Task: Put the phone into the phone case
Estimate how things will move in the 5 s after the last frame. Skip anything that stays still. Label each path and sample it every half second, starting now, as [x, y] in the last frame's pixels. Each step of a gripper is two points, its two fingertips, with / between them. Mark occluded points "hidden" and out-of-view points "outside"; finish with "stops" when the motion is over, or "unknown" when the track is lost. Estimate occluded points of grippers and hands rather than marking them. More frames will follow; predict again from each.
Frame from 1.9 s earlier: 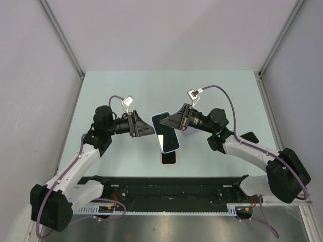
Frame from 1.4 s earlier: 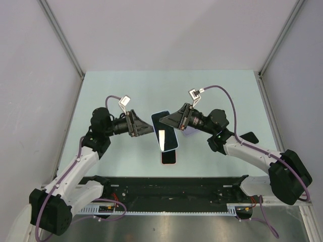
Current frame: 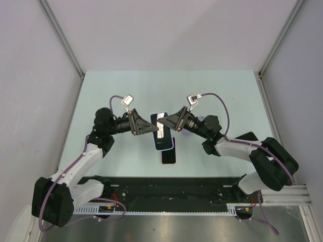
phone in light blue case: [162, 132] [163, 133] [163, 136] [162, 138] [161, 137] [160, 133] [159, 125] [158, 124] [154, 131] [150, 146] [151, 149]
robot's left gripper: [157, 129]/[158, 128] [160, 130]/[160, 130] [161, 134]/[161, 134] [160, 135]/[160, 135] [159, 137]/[159, 137] [157, 129]/[157, 129] [156, 121]/[156, 120] [156, 122]/[156, 122] [150, 130]/[151, 130] [149, 144]/[149, 144] [150, 148]/[152, 147]
robot's right gripper: [158, 119]/[158, 119] [159, 121]/[160, 122] [170, 117]/[171, 118] [168, 121]/[168, 121] [168, 124]/[168, 124] [165, 135]/[171, 132] [164, 140]/[167, 139] [166, 139]/[166, 139] [170, 137]/[177, 136] [181, 136]/[191, 136] [185, 136]/[195, 136]

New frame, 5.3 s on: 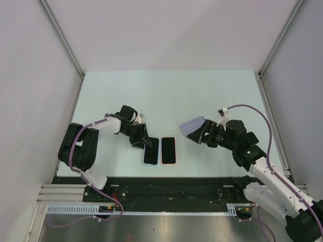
lavender phone case: [194, 126] [194, 126] [194, 126] [194, 126] [194, 126] [194, 126] [194, 126] [197, 130] [199, 132] stops
robot's left gripper: [146, 148]/[152, 145] [132, 129]/[146, 127] [139, 129]/[153, 130] [139, 130]/[153, 130] [159, 115]/[172, 116] [173, 116]/[185, 117] [182, 123]/[193, 125] [186, 131]/[196, 134] [190, 146]/[199, 149] [176, 125]/[189, 133] [159, 126]/[174, 135]
robot's right gripper: [188, 136]/[199, 139] [209, 128]/[223, 137] [241, 132]/[251, 146] [246, 135]/[254, 150] [244, 132]/[252, 147] [243, 135]/[251, 148] [243, 135]/[253, 148] [244, 134]/[255, 147] [243, 134]/[254, 147] [242, 134]/[253, 147] [242, 136]/[252, 149]

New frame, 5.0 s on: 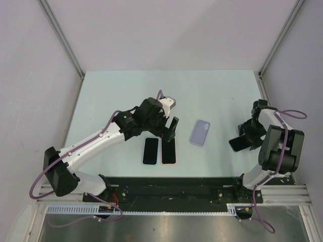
black phone: [244, 142] [244, 142] [242, 141] [236, 138] [216, 131] [202, 128] [201, 132] stops
robot's left gripper: [159, 125]/[174, 135] [156, 124]/[172, 133] [154, 122]/[169, 130] stops
robot's right gripper: [242, 136]/[251, 149] [241, 136]/[250, 149] [241, 136]/[249, 148] [232, 135]/[243, 143] [211, 128]/[223, 134] [196, 122]/[207, 127] [196, 127]/[207, 131] [195, 130]/[207, 133] [195, 131]/[209, 135] [197, 130]/[213, 136] [197, 127]/[211, 133]

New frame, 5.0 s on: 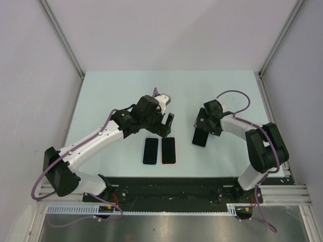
lavender phone case: [201, 135] [199, 135] [194, 138] [192, 138] [192, 138] [192, 138] [193, 138] [194, 137] [192, 136] [194, 137] [190, 134]
black phone: [201, 134] [199, 135] [194, 137] [192, 138] [192, 138] [192, 138] [193, 138] [194, 136] [192, 135] [194, 137] [190, 134]
robot's left gripper: [154, 123]/[170, 131] [154, 124]/[169, 131] [158, 128]/[173, 131] [178, 125]/[183, 126] [183, 135]/[186, 136] [187, 135]/[188, 135] [188, 136]/[188, 136] [187, 137]/[188, 137] [187, 137]/[187, 137] [187, 139]/[188, 139] [175, 133]/[178, 132]
robot's right gripper: [197, 127]/[211, 133] [194, 129]/[207, 132] [188, 144]/[199, 145] [198, 136]/[210, 140] [200, 135]/[210, 141] [197, 137]/[206, 143] [192, 133]/[201, 139] [193, 129]/[200, 135] [192, 130]/[196, 136] [195, 139]/[196, 141] [196, 140]/[196, 140]

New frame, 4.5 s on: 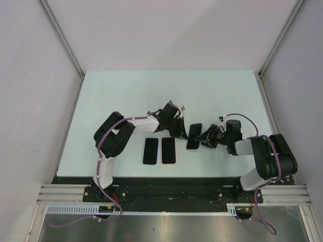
lavender phone case: [194, 137] [190, 134] [187, 131] [184, 134] [182, 137] [182, 143] [182, 144] [183, 146] [185, 146] stops
black phone: [194, 137] [190, 134] [187, 131] [184, 134] [182, 137] [182, 143] [182, 144] [183, 146] [185, 146] stops
robot's left gripper: [187, 139]/[188, 139] [175, 134]/[179, 133] [174, 126]/[179, 125] [178, 126]/[178, 126] [178, 128]/[178, 128] [179, 134]/[179, 134] [178, 134]/[179, 134] [180, 134]/[181, 134] [183, 135]/[183, 135] [182, 133]/[183, 133] [176, 130]/[181, 129]
robot's right gripper: [195, 139]/[196, 141] [196, 140]/[196, 140] [191, 133]/[191, 133] [186, 139]/[186, 139] [184, 140]/[185, 140] [185, 131]/[186, 131] [186, 129]/[186, 129] [185, 132]/[186, 132] [186, 134]/[187, 134] [188, 145]/[188, 145] [188, 144]/[188, 145]

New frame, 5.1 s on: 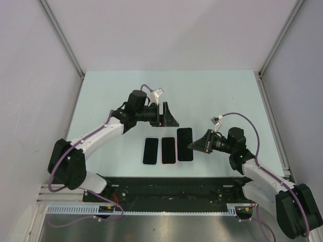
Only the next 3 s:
lavender phone case: [185, 144] [186, 147] [188, 149] stops
black phone: [185, 144] [186, 147] [188, 149] stops
robot's left gripper: [169, 125]/[178, 124] [149, 118]/[162, 121] [146, 120]/[160, 123] [146, 120]/[159, 123] [145, 114]/[157, 119] [141, 113]/[152, 120] [141, 113]/[152, 120]
robot's right gripper: [188, 146]/[188, 146] [190, 149]/[190, 149] [189, 149]/[191, 150] [191, 144]/[201, 147] [203, 127]/[216, 128] [208, 126]/[220, 127] [208, 125]/[221, 127]

